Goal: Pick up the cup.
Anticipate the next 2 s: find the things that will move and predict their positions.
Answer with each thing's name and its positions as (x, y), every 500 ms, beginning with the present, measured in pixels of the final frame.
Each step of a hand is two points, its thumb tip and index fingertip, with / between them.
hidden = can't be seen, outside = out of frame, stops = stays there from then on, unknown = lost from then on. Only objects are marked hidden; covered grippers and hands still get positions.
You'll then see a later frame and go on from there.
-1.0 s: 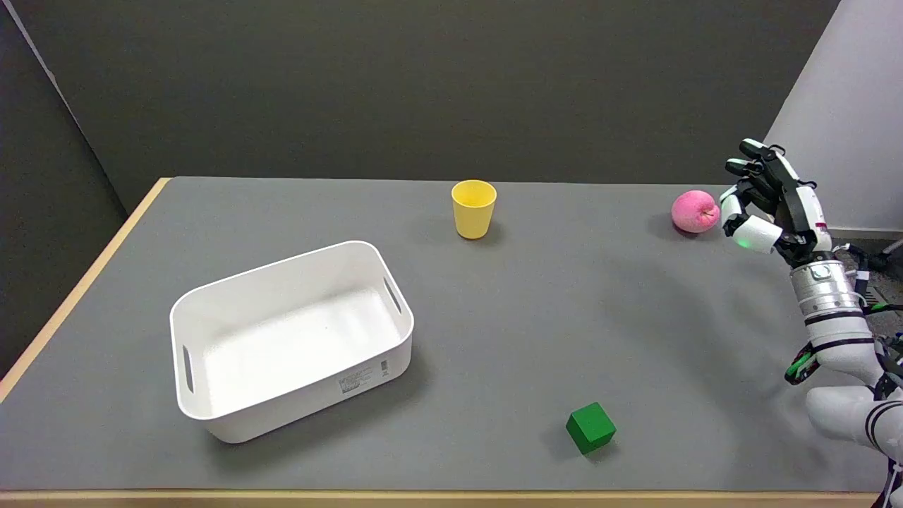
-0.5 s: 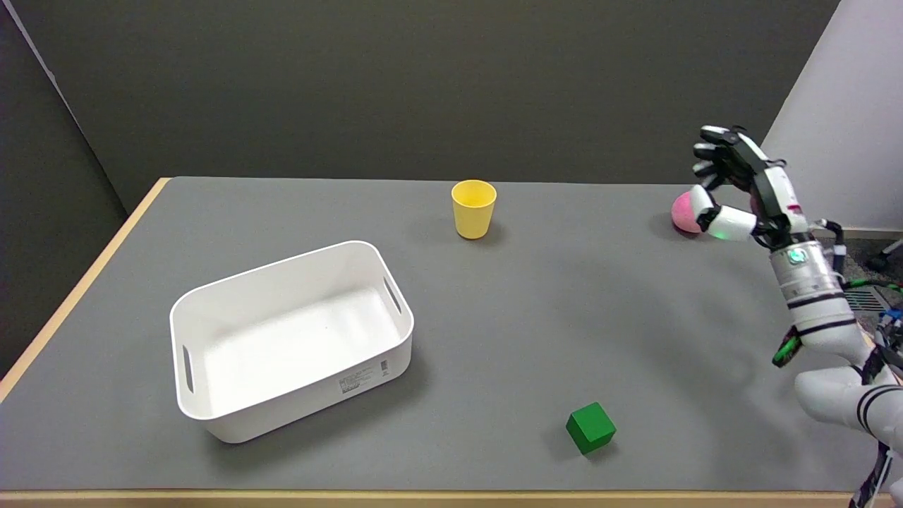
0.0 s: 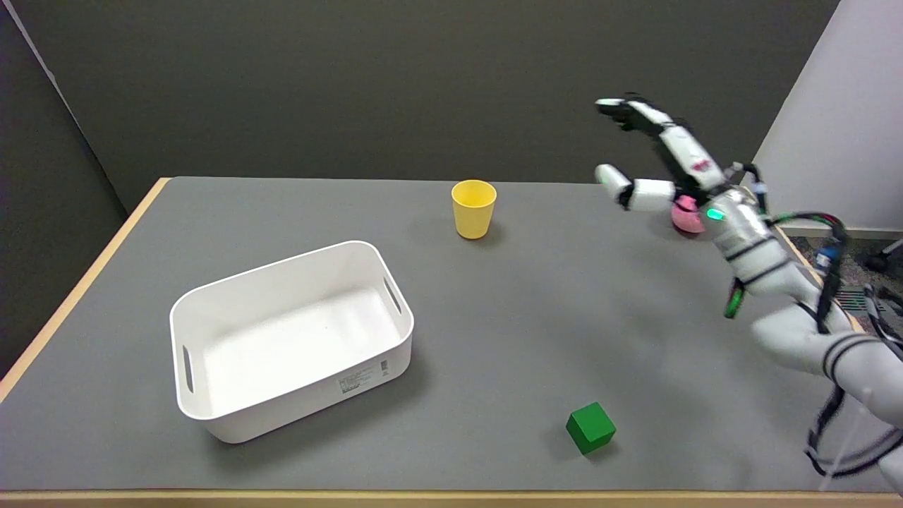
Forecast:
white five-fingered robot hand: (600, 171)/(598, 104) (505, 188)/(499, 127) (475, 203)/(468, 148) (461, 215)/(452, 165) (464, 224)/(448, 182)

